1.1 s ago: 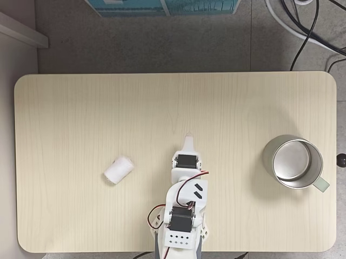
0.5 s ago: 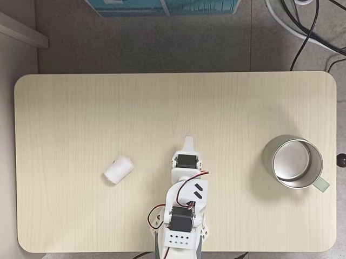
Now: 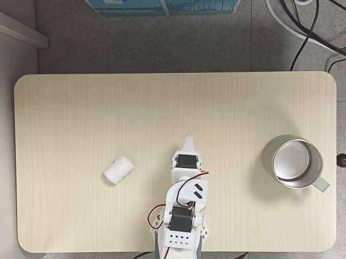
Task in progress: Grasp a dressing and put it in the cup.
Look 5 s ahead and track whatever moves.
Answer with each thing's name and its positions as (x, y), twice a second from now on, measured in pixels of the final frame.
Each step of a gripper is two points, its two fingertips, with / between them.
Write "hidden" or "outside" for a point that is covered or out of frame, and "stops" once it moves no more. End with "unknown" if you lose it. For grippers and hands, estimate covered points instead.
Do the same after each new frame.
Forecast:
white gauze dressing roll: (118, 170) (118, 170) (118, 170) hidden hidden hidden hidden hidden (112, 170) (139, 153) (247, 142)
white robot gripper: (189, 134)/(189, 133) (179, 134)/(179, 133) (145, 132)/(146, 133) (110, 144)/(118, 157) (102, 153)/(121, 179) (107, 157)/(124, 178) (111, 161)/(124, 177) (114, 164)/(123, 176) (109, 166)/(116, 175) (137, 148)/(142, 156) (249, 137)/(244, 145)

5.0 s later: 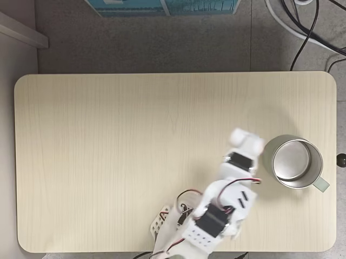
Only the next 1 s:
white gauze dressing roll: (247, 142) (290, 161) (309, 175)
white robot gripper: (249, 137)/(244, 145) (292, 159)/(286, 165) (311, 172)/(304, 178)

